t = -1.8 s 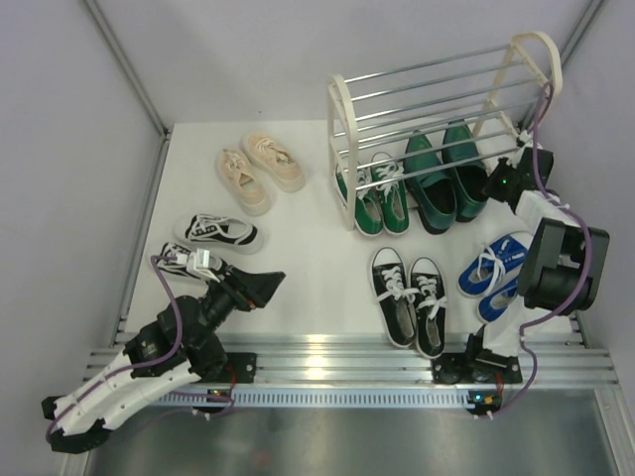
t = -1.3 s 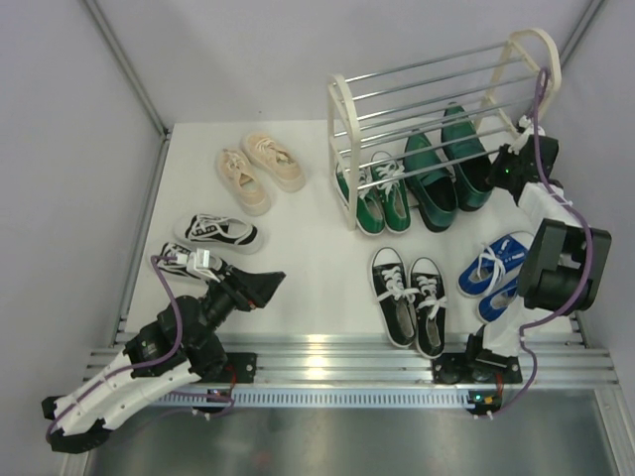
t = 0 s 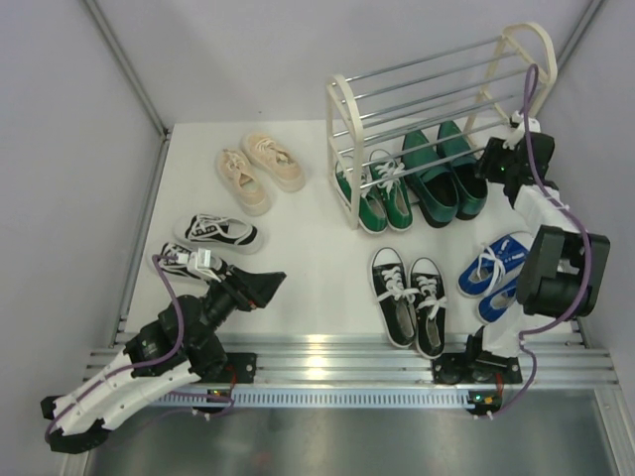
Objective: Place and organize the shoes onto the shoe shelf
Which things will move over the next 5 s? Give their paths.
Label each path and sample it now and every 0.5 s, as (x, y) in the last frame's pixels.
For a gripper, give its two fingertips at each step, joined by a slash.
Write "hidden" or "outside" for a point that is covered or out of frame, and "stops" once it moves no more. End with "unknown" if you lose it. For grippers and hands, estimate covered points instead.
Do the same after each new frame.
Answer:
robot's left gripper: (263, 274)/(282, 272) (262, 274)/(281, 273) (262, 274)/(281, 273) (262, 274)/(281, 274) (262, 275)/(281, 274) (262, 275)/(281, 274) (263, 278)/(287, 274) (311, 286)/(336, 285) (383, 299)/(410, 302) (383, 303)/(404, 307) (385, 303)/(387, 303)
robot's right gripper: (476, 165)/(491, 167) (484, 198)/(485, 198) (480, 196)/(481, 196) (485, 203)/(486, 203) (477, 228)/(477, 227) (482, 208)/(482, 207) (499, 206)/(500, 206) (463, 241)/(483, 224) (453, 257)/(468, 240) (453, 258)/(468, 240) (448, 263)/(463, 244)

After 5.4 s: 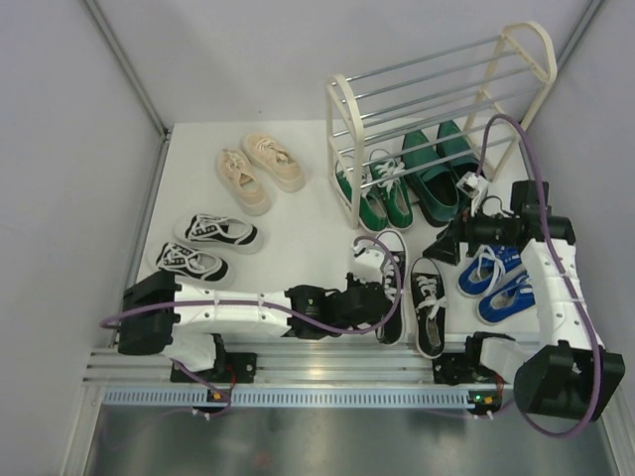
black sneaker with white toe cap: (389, 288) (403, 278) (410, 279) (414, 286) (410, 295) (404, 289) (384, 273) (381, 265) (382, 259) (398, 252) (418, 225)
robot's left gripper: (384, 299)/(386, 299) (397, 291)/(400, 292) (397, 290)/(417, 302) (372, 283)/(391, 303) (392, 278)/(408, 297) (397, 281)/(403, 287) (361, 269)/(367, 269) (360, 266)/(366, 265) (363, 262)/(369, 260) (358, 258)/(372, 253) (301, 258)/(319, 258)
robot's right gripper: (423, 252)/(436, 238) (402, 247)/(419, 241) (413, 240)/(415, 237) (415, 249)/(416, 244) (410, 263)/(410, 257) (409, 262)/(409, 255) (415, 284)/(423, 249) (417, 288)/(424, 261) (407, 274)/(411, 262) (423, 252)/(424, 251) (451, 228)/(452, 227)

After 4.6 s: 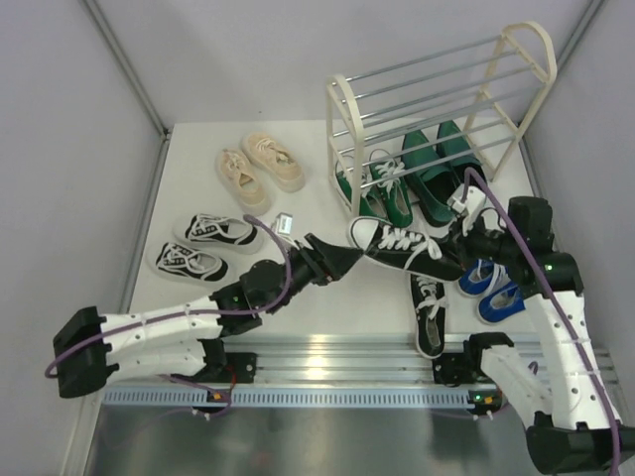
black sneaker with white toe cap: (407, 249) (422, 217) (413, 193) (401, 170) (397, 150) (387, 147) (379, 144) (372, 149) (369, 153) stops
robot's left gripper: (347, 253)/(362, 250) (287, 261)/(305, 261) (284, 272)/(306, 273) (286, 274)/(308, 276) (291, 275)/(315, 278) (293, 276)/(316, 280) (294, 277)/(317, 281) (295, 278)/(317, 281) (297, 278)/(318, 282) (315, 283)/(339, 287) (372, 295)/(400, 303)
robot's right gripper: (434, 245)/(435, 244) (452, 219)/(453, 219) (433, 192)/(434, 192) (419, 165)/(420, 165) (419, 152)/(420, 152) (407, 146)/(408, 146) (395, 148)/(396, 148) (385, 148)/(387, 148) (381, 145)/(386, 146) (386, 142)/(407, 144) (423, 209)/(450, 186)

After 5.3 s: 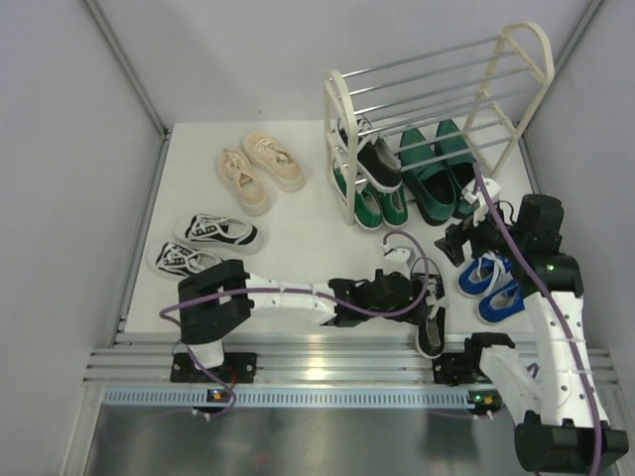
black sneaker with white toe cap: (428, 307) (425, 307) (412, 292) (404, 269) (406, 267) (410, 278) (414, 296) (414, 305) (411, 313) (401, 309) (380, 290)
robot's left gripper: (403, 304)/(428, 311) (419, 310)/(425, 312) (394, 300)/(394, 300) (393, 279)/(393, 279) (397, 274)/(397, 274) (372, 264)/(397, 277) (356, 275)/(375, 304) (374, 283)/(388, 313) (386, 297)/(391, 310) (372, 293)/(379, 303) (339, 281)/(345, 284)
robot's right gripper: (437, 241)/(463, 218) (440, 243)/(467, 222) (437, 246)/(460, 224) (418, 243)/(431, 231) (404, 242)/(409, 235) (413, 254)/(414, 248) (401, 285)/(399, 276) (403, 300)/(399, 290) (405, 306)/(402, 296) (404, 305)/(401, 278) (410, 301)/(411, 271)

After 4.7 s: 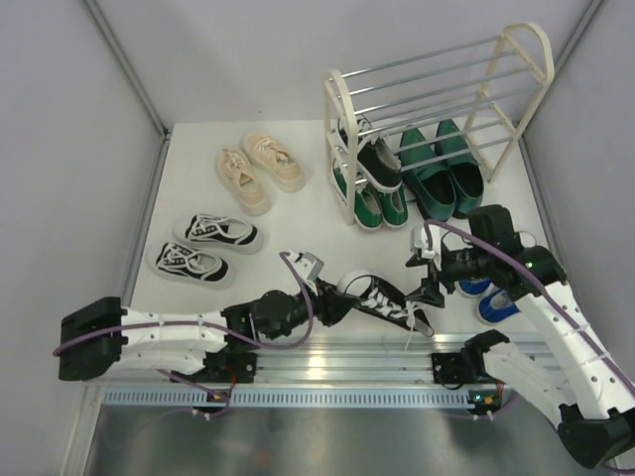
black sneaker with white toe cap: (386, 301) (375, 279) (372, 280) (373, 281) (386, 277) (400, 274) (435, 239) (464, 201) (464, 169) (435, 153) (414, 139)
robot's left gripper: (351, 290)/(359, 296) (335, 278)/(341, 279) (332, 280)/(338, 281) (334, 281)/(340, 282) (338, 279)/(344, 280) (332, 268)/(342, 267) (295, 262)/(314, 264) (277, 267)/(304, 270) stops
robot's right gripper: (405, 296)/(407, 266) (412, 297)/(414, 269) (413, 281)/(416, 252) (411, 291)/(412, 269) (408, 281)/(408, 277) (422, 263)/(423, 262) (477, 239)/(478, 239) (503, 210)/(504, 210) (493, 182)/(495, 182) (462, 165)/(463, 165) (438, 157)/(439, 157)

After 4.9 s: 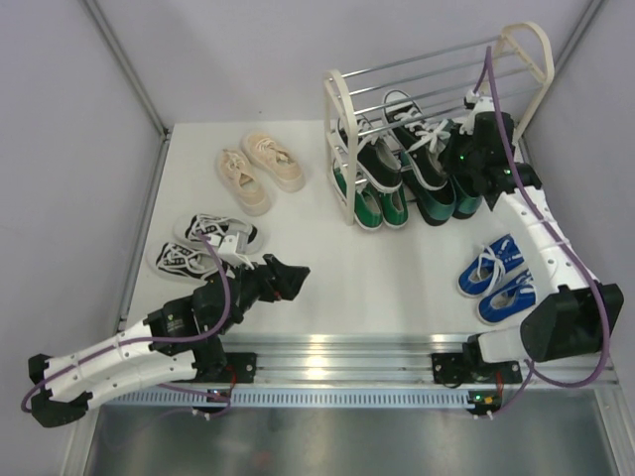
black sneaker with white toe cap: (415, 140) (410, 132) (403, 137) (404, 143) (405, 146) (405, 146) (401, 141) stops
robot's left gripper: (279, 266)/(307, 268) (282, 268)/(308, 269) (282, 269)/(308, 269) (282, 269)/(309, 270) (281, 269)/(307, 270) (280, 269)/(305, 272) (279, 270)/(305, 273) (278, 270)/(304, 272) (252, 270)/(282, 259) (226, 255)/(255, 234) (207, 264)/(226, 239)
robot's right gripper: (441, 156)/(442, 156) (434, 151)/(435, 151) (423, 150)/(425, 150) (419, 136)/(429, 138) (423, 148)/(453, 134) (417, 175)/(434, 163) (415, 168)/(422, 163) (401, 170)/(418, 159) (423, 204)/(450, 177) (421, 262)/(441, 233) (426, 261)/(447, 233)

